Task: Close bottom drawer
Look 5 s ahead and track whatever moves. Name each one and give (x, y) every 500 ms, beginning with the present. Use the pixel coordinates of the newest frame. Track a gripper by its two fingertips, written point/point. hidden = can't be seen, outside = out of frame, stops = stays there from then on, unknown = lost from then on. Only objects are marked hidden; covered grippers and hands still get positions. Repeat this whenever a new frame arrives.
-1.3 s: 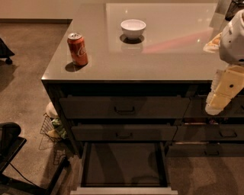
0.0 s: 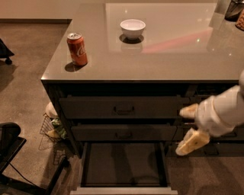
robot gripper: (180, 113)/(178, 153) (169, 150)/(167, 165) (166, 175)/(166, 177) (166, 173)/(166, 175) (166, 175)/(166, 177) (167, 178)/(167, 180) outside outside outside outside outside

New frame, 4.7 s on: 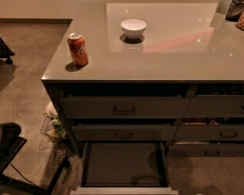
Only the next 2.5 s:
dark gray drawer: (124, 170) (124, 164) (124, 158) (124, 153) (124, 150) (124, 147)
robot gripper: outside outside outside (147, 175)/(147, 177) (142, 164)/(143, 166) (139, 157)/(140, 159)

